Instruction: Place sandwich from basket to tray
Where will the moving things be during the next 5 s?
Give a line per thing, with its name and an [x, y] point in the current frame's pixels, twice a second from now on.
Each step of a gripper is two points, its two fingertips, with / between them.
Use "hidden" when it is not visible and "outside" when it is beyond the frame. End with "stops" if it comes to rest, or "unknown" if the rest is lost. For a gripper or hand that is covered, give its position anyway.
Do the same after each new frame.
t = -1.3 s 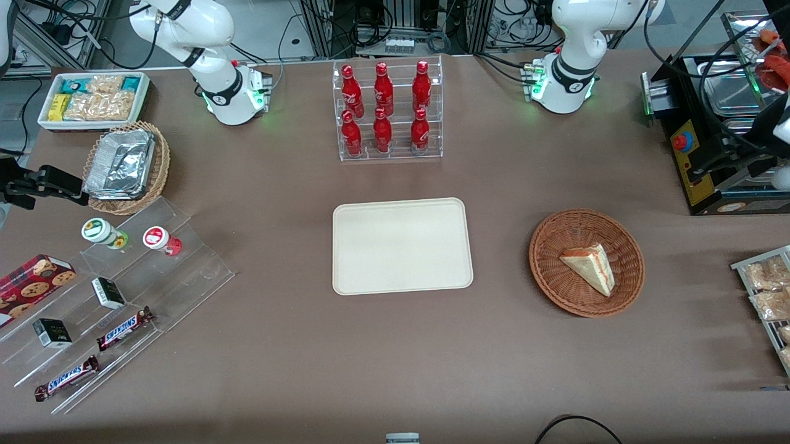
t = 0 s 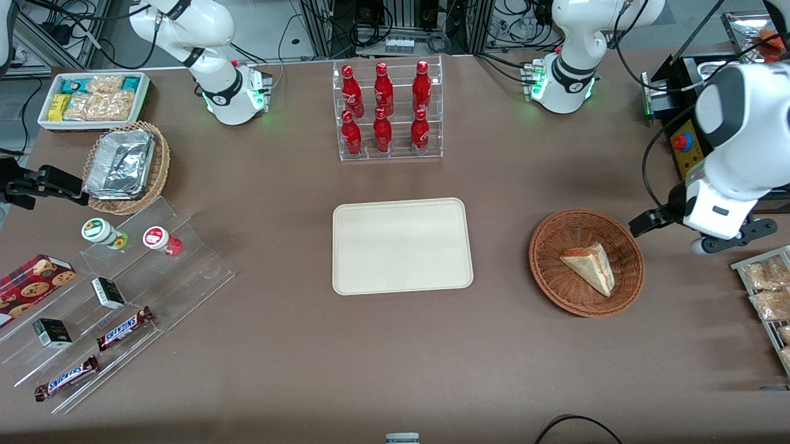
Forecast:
triangular sandwich: [591, 266] [591, 266] [591, 266] [591, 266] [591, 266] [589, 269] [562, 271] [497, 264] [435, 252] [409, 244] [402, 243]
gripper: [635, 233]/[673, 219] [614, 255]/[641, 234] [594, 267]/[618, 245] [588, 266]/[611, 245] [582, 269]/[604, 249] [587, 268]/[596, 259] [569, 262]/[574, 258] [491, 252]/[498, 250] [427, 233]/[434, 232] [402, 227]/[408, 227] [401, 230]/[407, 230]

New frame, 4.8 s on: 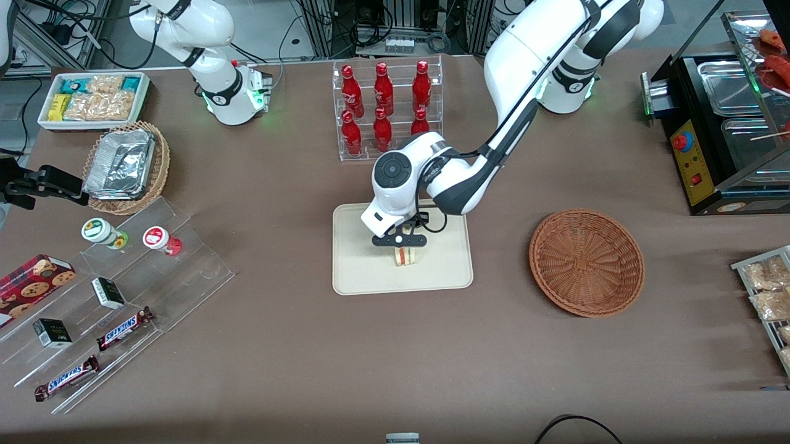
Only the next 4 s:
gripper: [401, 229]/[407, 229] [396, 232]/[411, 232] [404, 238]/[440, 233] [460, 243]/[500, 229] [536, 228]/[581, 214] [603, 206]/[653, 196] [640, 162]/[694, 156] [665, 137]/[720, 133] [661, 157]/[717, 154]

